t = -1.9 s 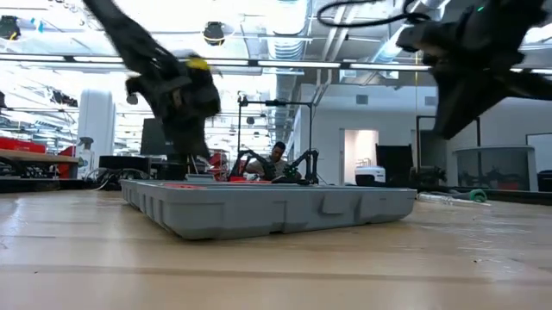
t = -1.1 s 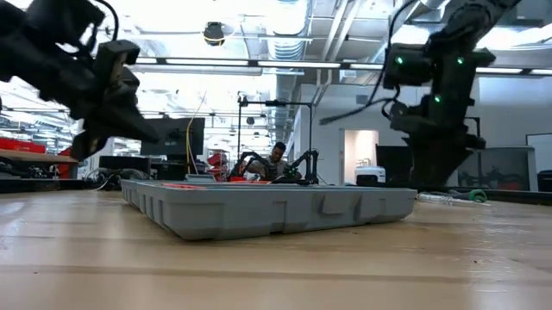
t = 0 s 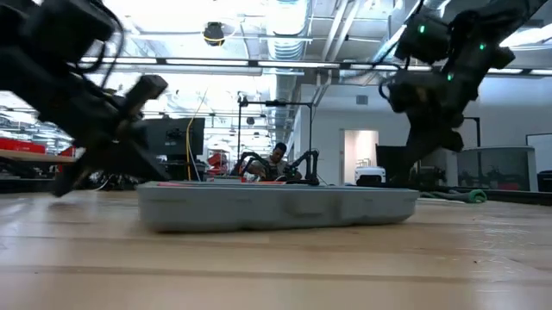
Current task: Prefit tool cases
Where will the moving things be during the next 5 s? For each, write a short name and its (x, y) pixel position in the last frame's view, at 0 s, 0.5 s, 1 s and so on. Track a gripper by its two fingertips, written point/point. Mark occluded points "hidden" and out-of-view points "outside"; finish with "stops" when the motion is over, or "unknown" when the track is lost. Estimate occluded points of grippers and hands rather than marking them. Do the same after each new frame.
gray plastic tool case: (277, 205) (210, 199) (210, 199) (210, 199) (210, 199) (210, 199) (231, 200) (257, 201) (279, 201) stops
clear-handled tester screwdriver: (421, 198) (414, 199) (412, 199) (409, 199) (405, 184) (367, 152) (265, 161) (149, 180) (56, 197) (54, 201) (53, 203)
left gripper: (162, 182)/(170, 177) (190, 185)/(205, 175) (175, 178)/(186, 170) (161, 172)/(168, 165) (138, 181)/(145, 177) (127, 191)/(142, 187) (132, 193)/(148, 188) (140, 193)/(155, 188) (143, 188)/(156, 182) (126, 160)/(136, 155) (106, 149)/(114, 145)
right gripper: (398, 183)/(392, 178) (397, 182)/(391, 177) (390, 191)/(386, 187) (383, 201)/(381, 197) (385, 188)/(380, 184) (339, 152)/(333, 145) (309, 146)/(303, 138) (286, 148)/(280, 141) (271, 149)/(265, 142) (287, 148)/(279, 134) (292, 139)/(284, 123)

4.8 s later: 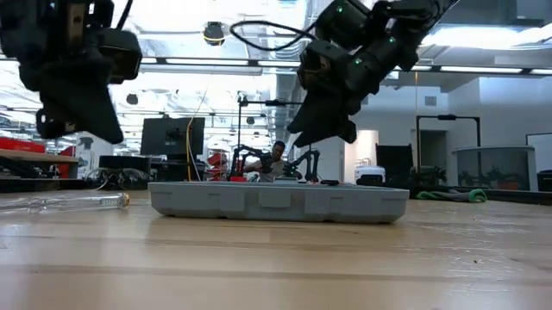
left gripper: (116, 144)/(123, 139) (91, 158)/(100, 154) (77, 178)/(88, 174) (79, 207)/(95, 203) (134, 148)/(157, 131) (143, 137)/(164, 118) (139, 143)/(146, 135) (119, 157)/(130, 155) (96, 172)/(114, 174) (84, 175)/(105, 179) (80, 171)/(102, 174)
right gripper: (296, 146)/(288, 130) (286, 129)/(278, 112) (286, 113)/(279, 96) (302, 99)/(296, 82) (298, 93)/(294, 76) (302, 98)/(299, 79) (301, 97)/(298, 77) (320, 101)/(316, 81) (344, 106)/(339, 86) (355, 109)/(349, 90) (359, 110)/(352, 92)

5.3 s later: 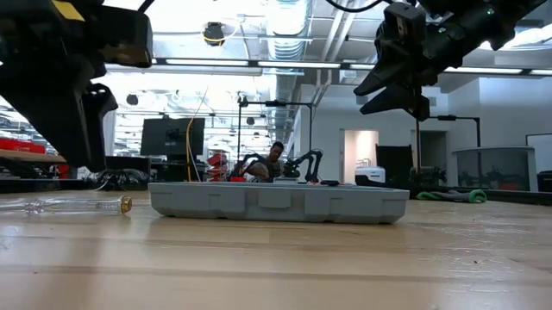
clear-handled tester screwdriver: (53, 206) (53, 206) (54, 206) (55, 205) (71, 178) (131, 155) (214, 146) (289, 164) (305, 178) stops
left gripper: (78, 168)/(99, 171) (79, 177)/(101, 179) (81, 217)/(101, 208) (89, 215)/(102, 209) (117, 185)/(126, 180) (177, 162)/(187, 156) (246, 155)/(262, 149) (293, 158)/(311, 140) (245, 152)/(257, 139) (190, 147)/(198, 142) (176, 161)/(185, 158)
right gripper: (361, 111)/(354, 93) (361, 111)/(354, 94) (362, 114)/(356, 96) (364, 117)/(357, 99) (362, 115)/(355, 97) (362, 118)/(355, 101) (365, 128)/(357, 111) (361, 132)/(353, 113) (354, 148)/(344, 128) (349, 167)/(338, 151) (343, 178)/(335, 171)

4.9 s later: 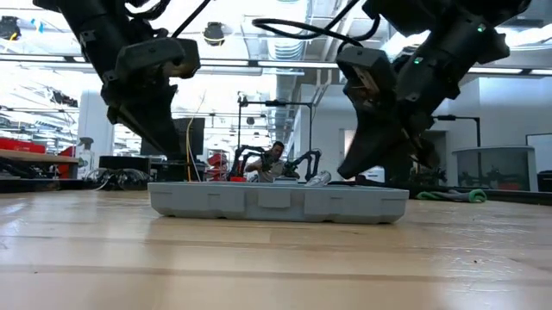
gray plastic tool case: (279, 201) (279, 201) (216, 202) (235, 203) (274, 203) (313, 204) (319, 204) (317, 204) (312, 203) stops
clear-handled tester screwdriver: (309, 180) (308, 180) (262, 180) (260, 180) (269, 181) (278, 182) (282, 181) (280, 180) (282, 181) stops
left gripper: (176, 161)/(185, 158) (178, 163)/(186, 159) (178, 163)/(186, 159) (179, 176)/(188, 172) (181, 193)/(189, 188) (183, 209)/(191, 204) (188, 212)/(195, 207) stops
right gripper: (346, 178)/(337, 171) (332, 178)/(325, 172) (276, 157)/(270, 149) (262, 160)/(256, 152) (259, 170)/(252, 163) (255, 180)/(248, 174) (306, 168)/(299, 161) (281, 185)/(274, 178) (274, 189)/(268, 183) (278, 186)/(270, 179) (280, 182)/(273, 176)

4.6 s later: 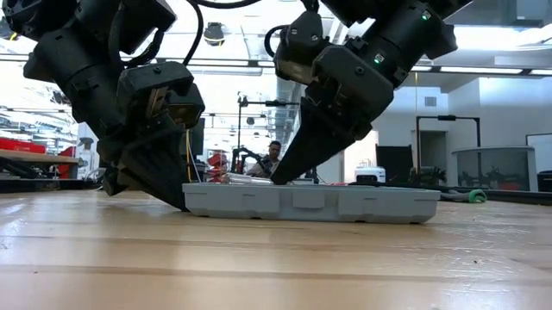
gray plastic tool case: (311, 202) (311, 202) (311, 202) (310, 201) (310, 201) (336, 202) (358, 202) (362, 202) (355, 202) stops
clear-handled tester screwdriver: (283, 181) (286, 181) (290, 181) (293, 181) (298, 183) (323, 183) (335, 168) (328, 166) (326, 182) (328, 189) hidden
right gripper: (279, 185)/(271, 178) (281, 182)/(273, 175) (283, 179)/(275, 172) (281, 180)/(274, 174) (272, 189)/(266, 183) (295, 190)/(289, 183) (305, 177)/(298, 170) (297, 175)/(290, 168) (291, 187)/(285, 181) (291, 168)/(284, 162) (307, 171)/(301, 165)

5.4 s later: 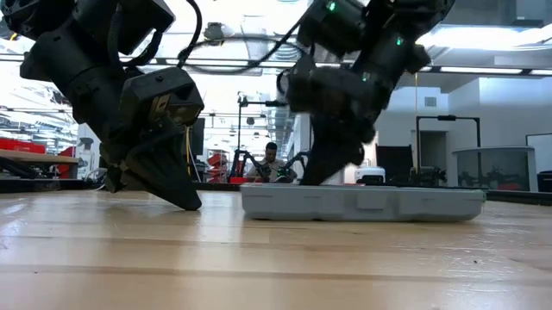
gray plastic tool case: (362, 202) (366, 203) (369, 204) (382, 206) (380, 206) (357, 204) (288, 204) (275, 190) (288, 198) (292, 201) (305, 190)
left gripper: (191, 210)/(200, 205) (211, 201)/(219, 196) (277, 168)/(285, 164) (291, 187)/(301, 183) (286, 184)/(297, 179) (272, 186)/(283, 180) (189, 189)/(204, 186) (170, 189)/(186, 187) (184, 195)/(197, 191) (195, 192)/(207, 189) (199, 173)/(213, 168)
right gripper: (305, 189)/(299, 183) (330, 133)/(322, 125) (360, 170)/(353, 162) (359, 196)/(351, 189) (446, 218)/(432, 209) (471, 229)/(455, 219) (427, 222)/(410, 216) (413, 202)/(399, 196) (433, 195)/(421, 188) (433, 209)/(423, 201) (441, 215)/(431, 208)

